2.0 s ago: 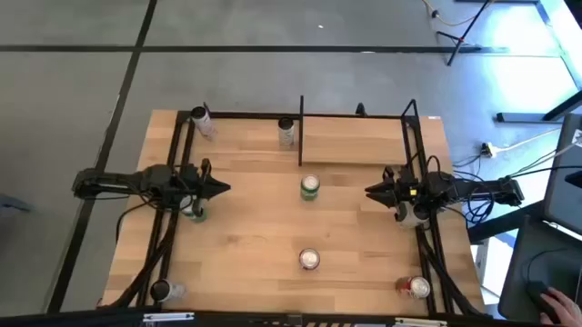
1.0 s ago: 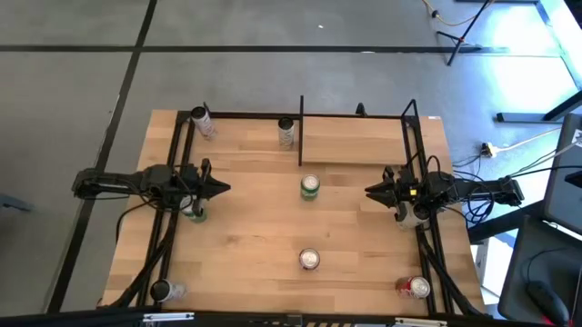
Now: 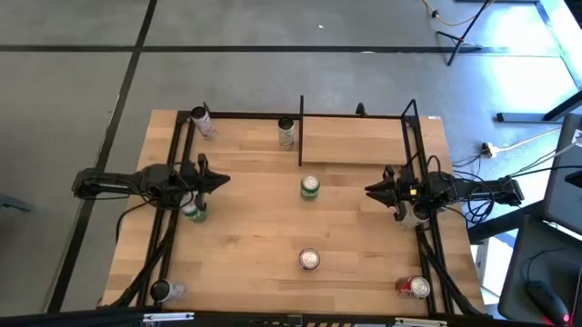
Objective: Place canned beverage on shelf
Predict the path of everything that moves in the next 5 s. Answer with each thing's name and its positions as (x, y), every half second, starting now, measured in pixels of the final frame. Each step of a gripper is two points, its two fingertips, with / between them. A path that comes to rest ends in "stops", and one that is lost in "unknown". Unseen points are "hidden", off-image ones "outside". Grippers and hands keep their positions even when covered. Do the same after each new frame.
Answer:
white slim can with black lid: (286, 133) (286, 133) (286, 133) (286, 133) (286, 133) (286, 133) (286, 133) (287, 132) (287, 132) (289, 130) (297, 122)
robot's left gripper: (230, 178)/(230, 178) (209, 143)/(209, 144) (203, 125)/(203, 126) (220, 95)/(221, 95) (247, 91)/(251, 93) (268, 94)/(278, 101) (286, 109)/(293, 121) (288, 116)/(293, 129) (284, 120)/(289, 132) (287, 116)/(292, 128) (285, 115)/(289, 124)
robot's right gripper: (366, 192)/(366, 189) (374, 162)/(374, 160) (385, 149)/(385, 148) (389, 143)/(390, 142) stops

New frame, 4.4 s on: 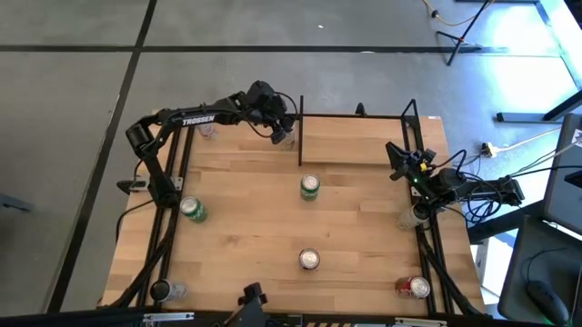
white slim can with black lid: (287, 132) (295, 123) (303, 115) (313, 111) (321, 124) (320, 134) (317, 133) stops
robot's left gripper: (287, 116)/(292, 129) (287, 118)/(291, 127) (285, 88)/(289, 100) (311, 90)/(312, 103) (324, 105)/(325, 116) (325, 118)/(325, 129) (321, 118)/(321, 129) (319, 114)/(320, 127) (320, 102)/(321, 116) (307, 116)/(307, 131) (275, 127)/(275, 143)
robot's right gripper: (387, 145)/(388, 144) (386, 145)/(388, 144) (386, 145)/(388, 144) (386, 145)/(387, 144) (385, 146)/(386, 145) (384, 147)/(386, 146) (384, 147)/(386, 146) (384, 147)/(385, 146) (382, 150)/(383, 148) (381, 147)/(383, 144) (376, 172)/(378, 168)

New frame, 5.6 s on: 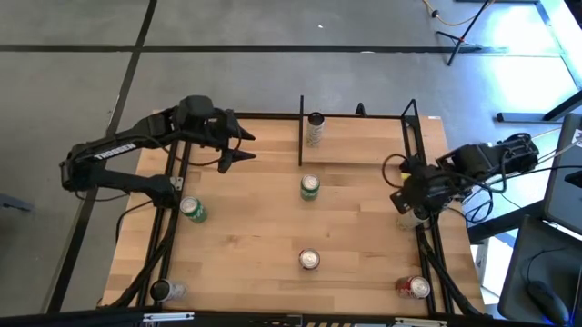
white slim can with black lid: (413, 216) (413, 216) (413, 216) (413, 216) (413, 216) (413, 216) hidden (376, 213) (374, 213) stops
robot's right gripper: (399, 200)/(402, 198) (418, 217)/(422, 216) (422, 209)/(426, 209) (416, 202)/(422, 201) (414, 211)/(430, 206) (408, 221)/(423, 216) (404, 223)/(415, 219) (382, 219)/(394, 217) (370, 216)/(384, 214) (364, 214)/(380, 211) (373, 210)/(390, 205)

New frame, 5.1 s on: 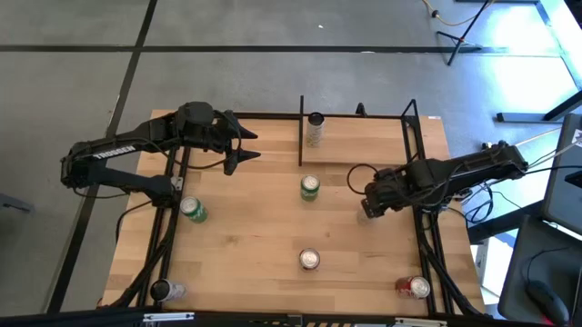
white slim can with black lid: (370, 213) (370, 213) (370, 213) (370, 213) hidden hidden hidden (313, 144) stops
robot's right gripper: (374, 211)/(391, 206) (375, 209)/(390, 201) (372, 209)/(386, 202) (368, 213)/(381, 204) (361, 203)/(371, 197) (331, 161)/(342, 154) (311, 144)/(322, 139) (311, 141)/(321, 137) (306, 141)/(321, 134) (306, 142)/(324, 132) (307, 138)/(324, 125)

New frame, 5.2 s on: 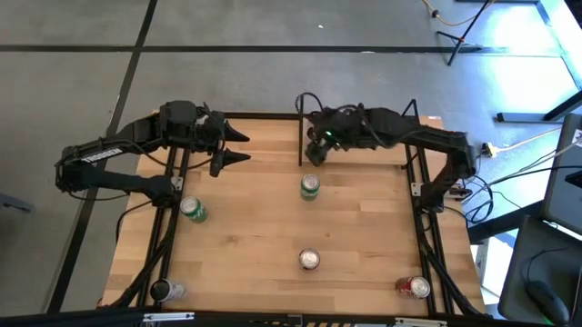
green soda can: (310, 187) (310, 187) (310, 187) (310, 187) (310, 187) (314, 184) (329, 163) (340, 140) (336, 134) stops
robot's left gripper: (250, 141)/(250, 156) (260, 148)/(261, 162) (263, 150)/(264, 164) (263, 150)/(264, 164) (263, 151)/(263, 166) (261, 151)/(262, 166) (245, 145)/(245, 160) (240, 143)/(241, 158) stops
robot's right gripper: (310, 147)/(326, 131) (312, 183)/(322, 166) (309, 190)/(320, 175) (305, 187)/(315, 170) (302, 192)/(312, 175) (307, 190)/(315, 177) (323, 173)/(332, 160) (335, 131)/(348, 125) (330, 130)/(343, 124) (328, 130)/(343, 124) (331, 126)/(348, 118)

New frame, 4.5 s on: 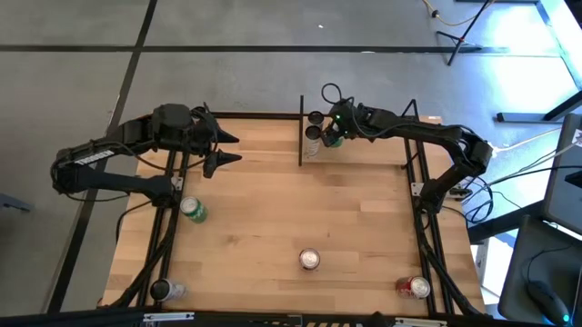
robot's left gripper: (240, 142)/(242, 156) (240, 142)/(242, 156) (243, 134)/(246, 149) (249, 118)/(258, 129) (225, 100)/(237, 105) (204, 97)/(222, 102) (198, 101)/(219, 106) (192, 109)/(213, 112) (204, 111)/(224, 116) (249, 135)/(262, 148) (268, 171)/(272, 191)
robot's right gripper: (328, 130)/(343, 124) (331, 126)/(348, 118) (342, 134)/(355, 124) (350, 151)/(359, 134) (355, 160)/(360, 141) (357, 162)/(363, 143) (356, 160)/(361, 141) (356, 160)/(361, 141) (357, 161)/(362, 142) (352, 153)/(361, 135) (360, 145)/(368, 128)

